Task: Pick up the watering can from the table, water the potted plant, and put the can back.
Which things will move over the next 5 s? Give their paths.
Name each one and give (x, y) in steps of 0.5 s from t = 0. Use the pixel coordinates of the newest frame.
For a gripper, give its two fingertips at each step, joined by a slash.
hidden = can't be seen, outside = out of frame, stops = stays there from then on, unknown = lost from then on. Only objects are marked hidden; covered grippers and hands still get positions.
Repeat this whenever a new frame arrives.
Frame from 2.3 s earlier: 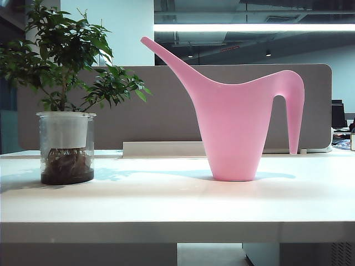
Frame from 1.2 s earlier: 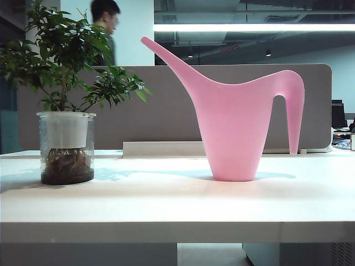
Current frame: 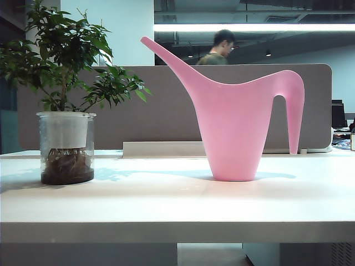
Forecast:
robot's right gripper: outside (352, 43)/(353, 43) outside (326, 110)/(351, 110) (287, 102)/(311, 101) (277, 119)/(299, 118) (278, 119)/(299, 118) (277, 116)/(298, 115) (271, 104)/(290, 102) (271, 107)/(290, 105) (269, 107)/(288, 105)

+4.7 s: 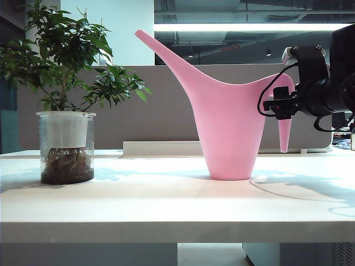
pink watering can: (227, 112) (226, 112) (225, 111) (225, 111) (224, 111) (222, 111) (223, 111) (222, 105) (212, 89) (206, 79) (199, 73)
robot's right gripper: (270, 107)/(288, 105) (269, 108)/(288, 106) (268, 109)/(287, 107) (268, 110)/(287, 107) (269, 112)/(287, 110) (271, 109)/(281, 108) (274, 107)/(284, 106) (277, 95)/(287, 93) (262, 70)/(271, 68) (244, 51)/(252, 47) (229, 34)/(236, 27)

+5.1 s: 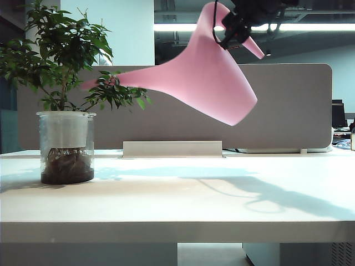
pink watering can: (198, 72) (196, 66) (202, 71) (206, 72) (205, 72) (200, 69) (195, 65) (197, 82) (202, 94) (209, 108) (213, 110)
robot's right gripper: (226, 31)/(233, 23) (229, 27)/(236, 19) (228, 27)/(234, 19) (226, 27)/(232, 19) (226, 26)/(232, 17) (222, 21)/(227, 11) (214, 15)/(220, 5) (228, 40)/(236, 33) (257, 85)/(268, 83) (264, 100)/(275, 100) (261, 109)/(294, 107)

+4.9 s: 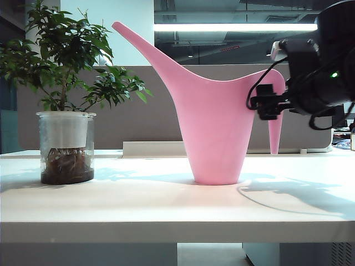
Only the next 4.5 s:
robot's right gripper: (257, 110)/(289, 109) (308, 81)/(317, 81) (331, 60)/(331, 60) outside outside outside stops

